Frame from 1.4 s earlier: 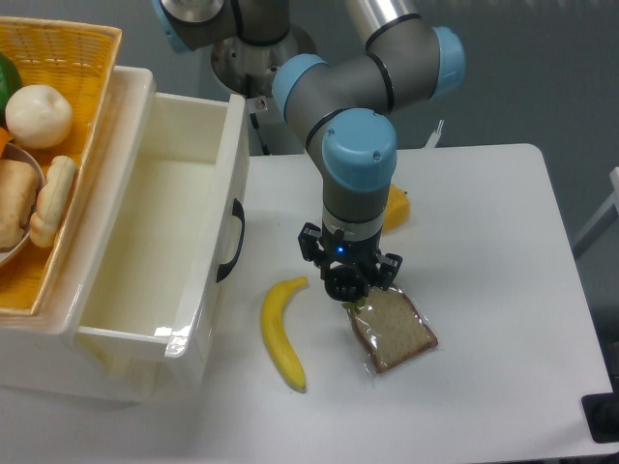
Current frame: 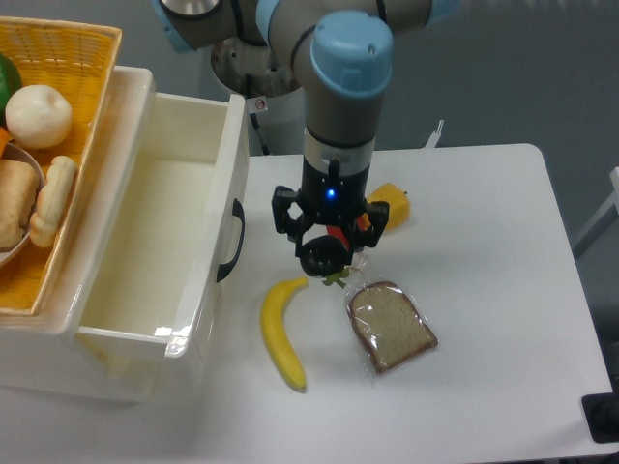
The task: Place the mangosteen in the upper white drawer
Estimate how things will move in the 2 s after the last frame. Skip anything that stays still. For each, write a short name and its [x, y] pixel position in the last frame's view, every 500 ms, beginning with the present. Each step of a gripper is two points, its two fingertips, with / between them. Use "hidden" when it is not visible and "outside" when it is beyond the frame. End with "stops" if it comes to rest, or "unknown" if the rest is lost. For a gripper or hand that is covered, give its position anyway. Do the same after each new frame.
dark mangosteen: [323, 258] [292, 240] [198, 211] [158, 210] [185, 244]
gripper: [339, 261]/[308, 256] [308, 242]/[276, 239] [231, 217]/[198, 211] [175, 214]/[137, 204] [194, 216]/[125, 198]

